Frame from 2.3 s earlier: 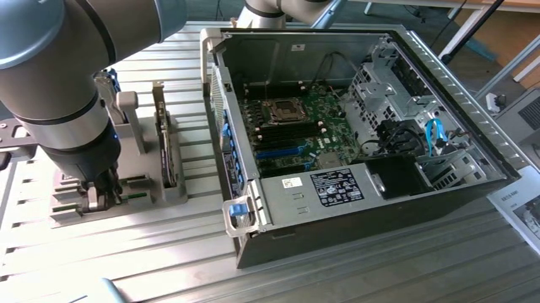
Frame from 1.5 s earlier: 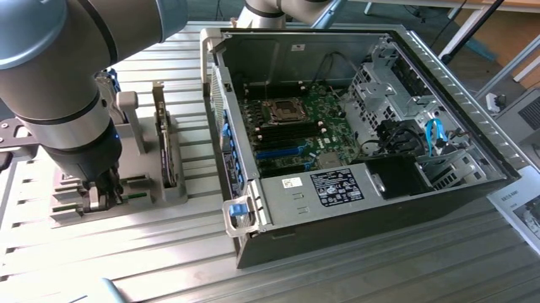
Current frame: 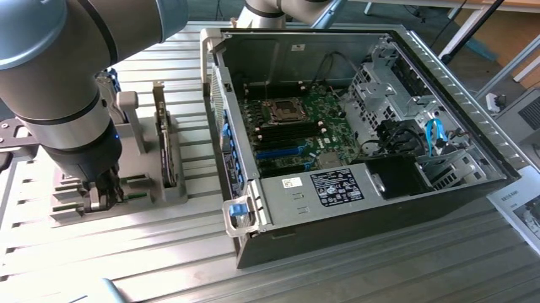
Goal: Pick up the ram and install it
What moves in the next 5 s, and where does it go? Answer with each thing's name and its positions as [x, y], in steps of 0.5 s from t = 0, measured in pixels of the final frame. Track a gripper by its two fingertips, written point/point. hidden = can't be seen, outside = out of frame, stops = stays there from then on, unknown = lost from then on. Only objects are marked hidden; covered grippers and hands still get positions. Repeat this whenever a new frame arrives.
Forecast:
green RAM stick: [100, 204] [100, 204] [100, 203] [100, 203] [98, 202] [97, 200] [95, 197] [92, 193] [91, 190] [88, 187] [86, 185]
black robot gripper: [105, 205]/[104, 201] [105, 205]/[104, 201] [105, 204]/[104, 201] [105, 204]/[104, 200] [104, 202]/[103, 199] [102, 201]/[101, 197] [100, 197]/[99, 194] [97, 194]/[97, 190] [96, 190]/[95, 187] [94, 187]/[93, 184] [92, 184]/[91, 181]

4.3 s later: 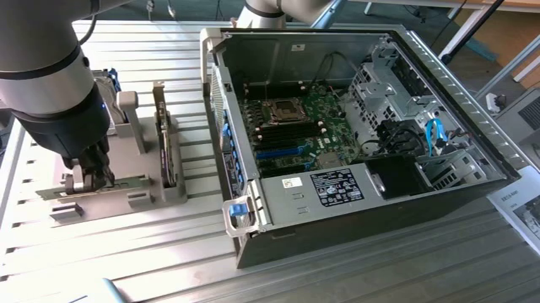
green RAM stick: [89, 189] [87, 186] [84, 183] [81, 179] [78, 175] [75, 171] [70, 165] [65, 158] [61, 152] [56, 146] [54, 142]
black robot gripper: [94, 189]/[94, 185] [92, 185]/[92, 182] [90, 182]/[89, 179] [87, 178]/[86, 174] [85, 173]/[84, 170] [82, 169]/[81, 165] [79, 162]/[78, 159] [75, 155]/[74, 152] [71, 148]/[70, 145] [67, 142]/[66, 138] [65, 138]/[65, 135]

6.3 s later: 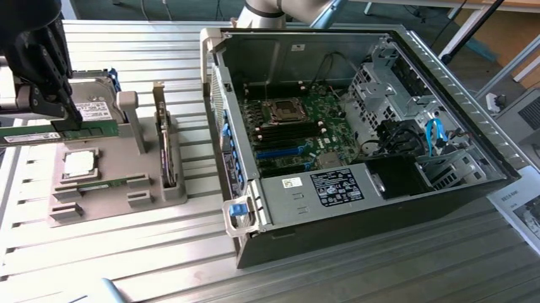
green RAM stick: [47, 134] [49, 134] [51, 133] [53, 133] [55, 133] [60, 132] [67, 132] [75, 132] [83, 131] [90, 131] [96, 130]
black robot gripper: [61, 130]/[61, 126] [63, 129]/[63, 126] [65, 129]/[65, 126] [67, 129]/[67, 126] [69, 129]/[69, 125] [75, 129]/[75, 125] [83, 128]/[83, 125] [91, 128]/[91, 124] [100, 127]/[100, 124] [107, 127]/[107, 124] [114, 127]/[114, 123]

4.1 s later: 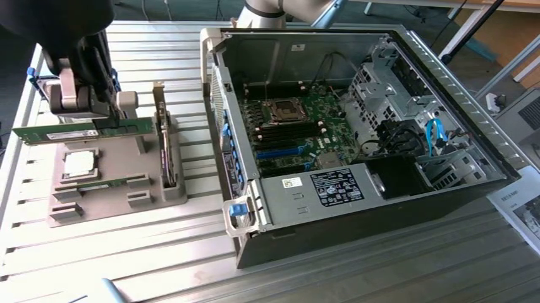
green RAM stick: [84, 131] [91, 131] [98, 130] [104, 130] [113, 129] [123, 129] [132, 128] [140, 128] [149, 127] [158, 127] [167, 126]
black robot gripper: [101, 127]/[101, 124] [108, 127]/[108, 123] [115, 127]/[115, 123] [122, 126]/[122, 123] [132, 126]/[132, 122] [142, 125]/[142, 122] [152, 125]/[152, 122] [161, 125]/[161, 122] [170, 125]/[170, 121] [179, 124]/[179, 121] [188, 124]/[188, 121]

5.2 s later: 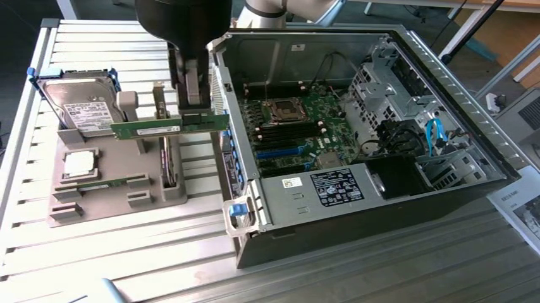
green RAM stick: [170, 126] [178, 126] [185, 126] [192, 126] [199, 125] [208, 125] [217, 124] [227, 124] [239, 123] [249, 123] [255, 123]
black robot gripper: [192, 124]/[192, 120] [199, 124]/[199, 120] [206, 123]/[206, 120] [214, 123]/[214, 120] [221, 123]/[221, 120] [230, 122]/[230, 119] [240, 122]/[240, 118] [250, 121]/[250, 118] [262, 121]/[262, 117] [271, 120]/[271, 117] [277, 120]/[277, 117]

